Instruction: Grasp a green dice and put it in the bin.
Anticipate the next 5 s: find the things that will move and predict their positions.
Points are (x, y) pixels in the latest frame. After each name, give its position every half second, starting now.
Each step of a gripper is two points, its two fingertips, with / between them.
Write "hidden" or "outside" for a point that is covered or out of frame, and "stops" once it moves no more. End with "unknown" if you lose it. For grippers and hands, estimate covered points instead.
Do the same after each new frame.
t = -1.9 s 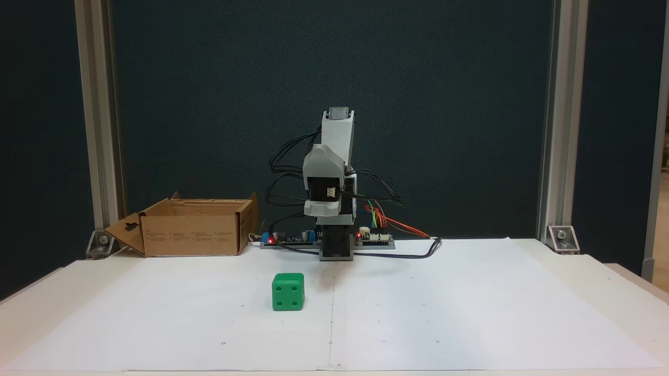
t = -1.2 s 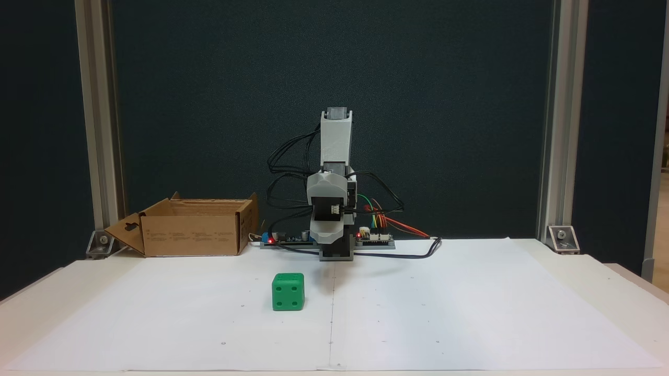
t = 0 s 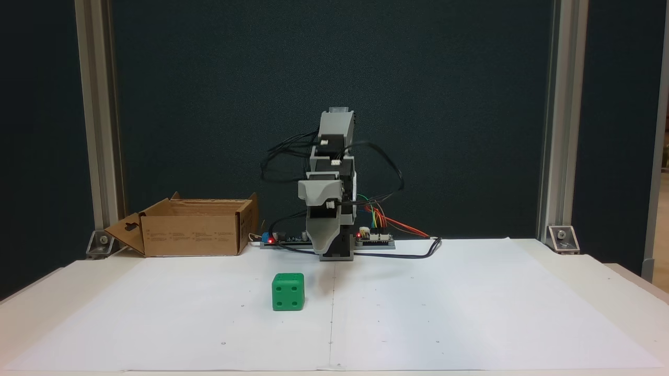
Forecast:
gripper: (314, 203)/(321, 239) (304, 204)/(320, 224) (301, 194)/(320, 200) (296, 214)/(316, 212) (302, 228)/(314, 222) (305, 240)/(311, 231) (287, 253)/(298, 244) (286, 269)/(297, 256) (289, 287)/(296, 272) (291, 294)/(296, 276) (289, 299)/(294, 280)

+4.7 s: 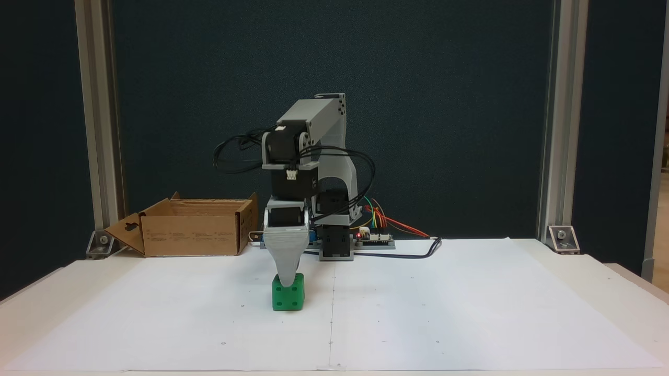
green dice: (289, 291) (289, 291) (289, 291) (289, 291) (289, 291) (289, 291) (289, 291) (289, 291) (289, 291) (290, 279) (287, 220)
gripper: (287, 295)/(293, 276) (287, 301)/(293, 284) (283, 303)/(291, 286) (281, 307)/(291, 290) (284, 317)/(293, 299) (285, 321)/(294, 302) (285, 321)/(293, 303) (284, 320)/(292, 303) (280, 320)/(290, 304) (284, 316)/(289, 307) (285, 237)/(291, 233)

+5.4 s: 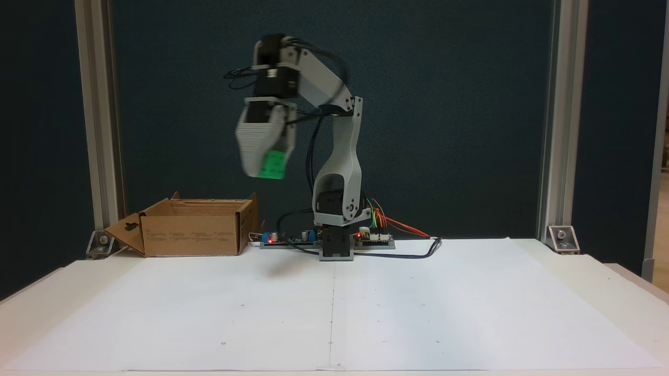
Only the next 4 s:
green dice: (272, 163) (215, 166) (198, 218) hidden hidden hidden hidden hidden hidden
gripper: (259, 180)/(271, 181) (194, 169)/(211, 174) (177, 220)/(196, 222) (143, 161)/(177, 177) (202, 104)/(230, 141) (334, 189)/(334, 218) (312, 222)/(316, 254) (315, 168)/(315, 213) (322, 154)/(321, 198)

